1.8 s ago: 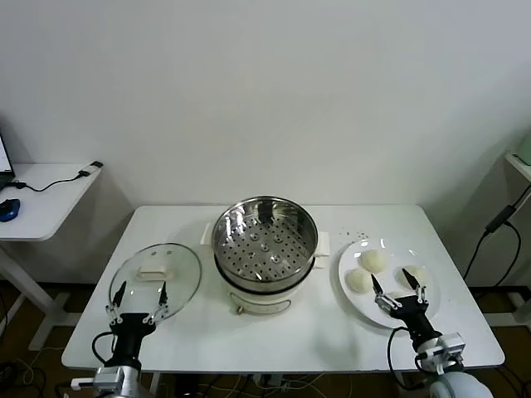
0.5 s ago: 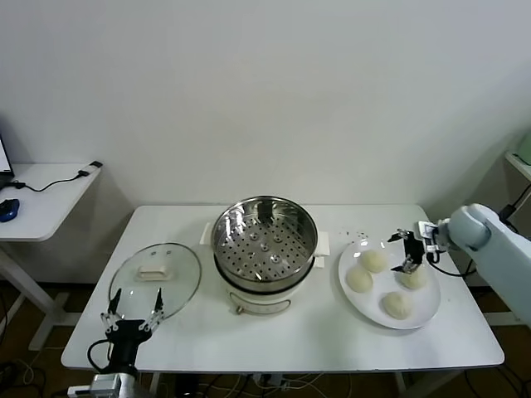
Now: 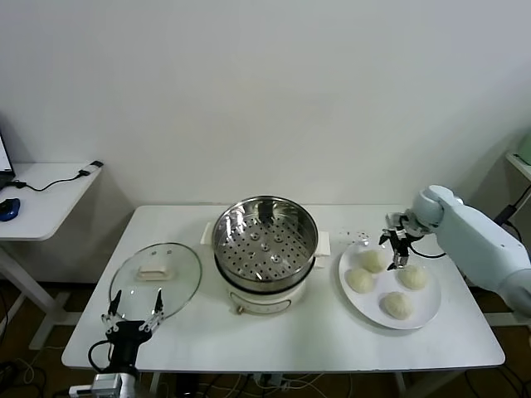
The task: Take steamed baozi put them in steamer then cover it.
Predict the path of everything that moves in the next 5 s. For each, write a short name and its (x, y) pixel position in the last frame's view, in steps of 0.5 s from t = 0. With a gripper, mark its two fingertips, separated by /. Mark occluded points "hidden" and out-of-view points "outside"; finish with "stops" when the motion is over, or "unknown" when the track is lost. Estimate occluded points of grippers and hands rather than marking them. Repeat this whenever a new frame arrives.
white baozi: (374, 260) (373, 260) (371, 257) (361, 227) (312, 190) (272, 204) (266, 223) stops
robot's left gripper: (120, 292)/(159, 291) (118, 295)/(157, 293) (118, 297)/(157, 296) (116, 299)/(155, 298) (115, 303)/(155, 302) (114, 304)/(153, 303) (118, 305)/(157, 304) (118, 305)/(157, 303) (120, 301)/(159, 299) (116, 303)/(156, 301) (115, 309)/(155, 307)
robot's right gripper: (380, 247)/(387, 272) (373, 250)/(380, 274) (373, 249)/(380, 269) (347, 202)/(360, 222) (284, 179)/(308, 191) (254, 210)/(280, 212) (254, 227)/(280, 226) (254, 214)/(284, 215) (304, 189)/(329, 209) (360, 228)/(370, 256) (364, 266)/(370, 293)

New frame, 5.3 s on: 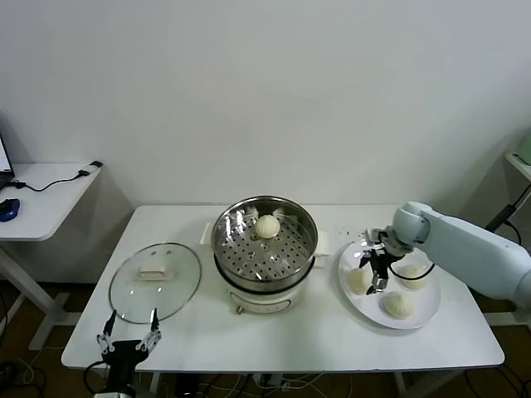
white baozi: (359, 280) (358, 279) (355, 246) (326, 207) (272, 204) (246, 234) (243, 246) stops
robot's left gripper: (115, 311)/(155, 309) (116, 313)/(155, 311) (115, 315)/(155, 314) (121, 313)/(160, 311) (122, 316)/(162, 315) (120, 316)/(160, 315) (121, 316)/(160, 315) (120, 315)/(160, 315) (124, 314)/(163, 314) (121, 319)/(161, 319) (122, 323)/(162, 323)
robot's right gripper: (362, 269)/(367, 296) (360, 271)/(363, 293) (358, 243)/(361, 263) (318, 187)/(320, 208) (261, 202)/(263, 224) (245, 233)/(248, 254) (241, 237)/(245, 264) (275, 210)/(282, 236) (349, 228)/(359, 256) (390, 275)/(402, 305) (401, 289)/(412, 319)

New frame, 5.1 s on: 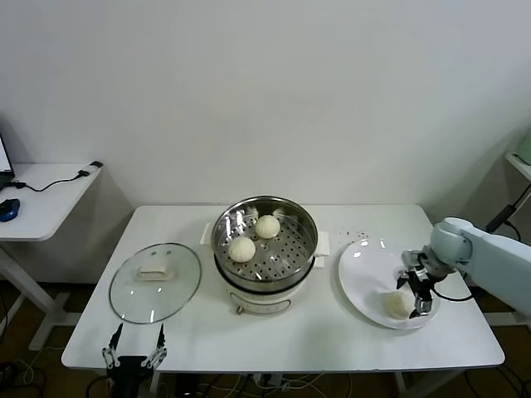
white baozi: (397, 304) (397, 303) (383, 267) (337, 217) (284, 223) (266, 258) (267, 269) stops
robot's left gripper: (122, 324)/(162, 324) (122, 325)/(162, 325) (122, 324)/(162, 325) (122, 326)/(161, 327) (120, 328)/(160, 328) stops
robot's right gripper: (398, 290)/(410, 319) (394, 293)/(404, 317) (379, 253)/(392, 274) (317, 195)/(341, 208) (259, 229)/(286, 232) (253, 266)/(280, 264) (251, 272)/(283, 270) (267, 235)/(300, 240) (346, 205)/(366, 231) (402, 247)/(413, 274) (418, 261)/(426, 288)

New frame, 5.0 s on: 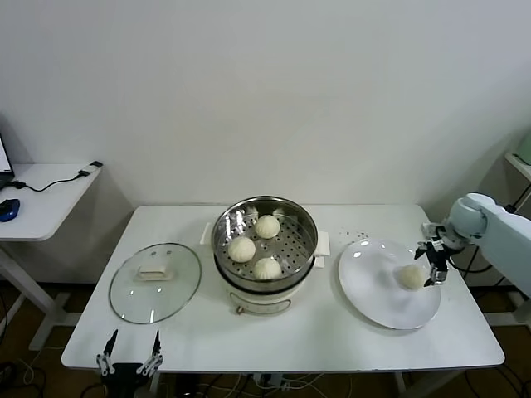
white baozi: (412, 276) (412, 276) (412, 277) (372, 243) (333, 209) (302, 210) (291, 232) (291, 244) stops
robot's left gripper: (117, 330)/(157, 331) (116, 333)/(156, 333) (116, 333)/(156, 333) (118, 331)/(158, 331) (126, 328)/(166, 329) (127, 327)/(166, 329) (126, 328)/(165, 330) (126, 330)/(165, 331) (125, 329)/(164, 330) (120, 322)/(159, 323) (112, 305)/(153, 307)
robot's right gripper: (418, 261)/(426, 288) (413, 264)/(421, 290) (412, 269)/(419, 291) (392, 239)/(397, 260) (339, 188)/(343, 209) (297, 202)/(302, 224) (291, 225)/(297, 246) (291, 232)/(298, 256) (294, 214)/(302, 240) (305, 186)/(307, 214) (329, 172)/(313, 197)

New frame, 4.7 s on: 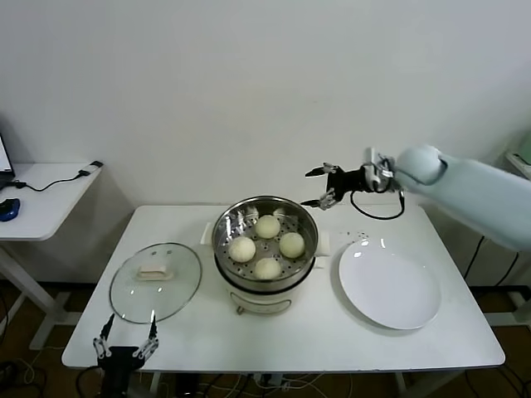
glass lid with white handle: (155, 283) (155, 283) (155, 283) (155, 283) (155, 283) (155, 283) (151, 279) (152, 273) (172, 260) (192, 246) (219, 233)
robot's left gripper: (114, 315)/(154, 316) (108, 297)/(149, 303) (132, 273)/(154, 293) (152, 263)/(160, 283) (150, 254)/(154, 274) (148, 244)/(152, 264) (152, 249)/(154, 256) (142, 248)/(143, 249) (110, 226)/(112, 228) (142, 205)/(143, 207) (214, 199)/(214, 201)
robot's right gripper: (309, 177)/(303, 205) (342, 177)/(322, 197) (386, 215)/(361, 226) (410, 252)/(382, 259) (413, 263)/(386, 269) (413, 270)/(385, 276) (413, 274)/(385, 281) (415, 276)/(387, 283) (416, 273)/(388, 280) (412, 265)/(384, 272) (412, 259)/(384, 266)

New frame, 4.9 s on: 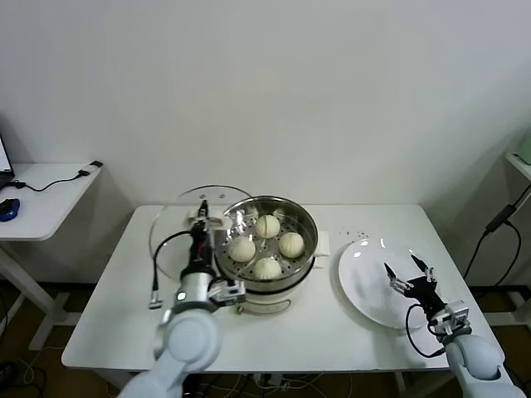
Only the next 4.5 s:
glass lid with white handle: (208, 235) (261, 227) (263, 233) (265, 237) stops
robot's left gripper: (200, 201)/(201, 204) (256, 195)/(257, 197) (266, 201)/(266, 203) (263, 205)/(263, 208) (262, 208)/(262, 210) (261, 208)/(261, 216) (257, 204)/(261, 227) (228, 210)/(239, 234) (150, 229)/(181, 247) (107, 263)/(148, 265)

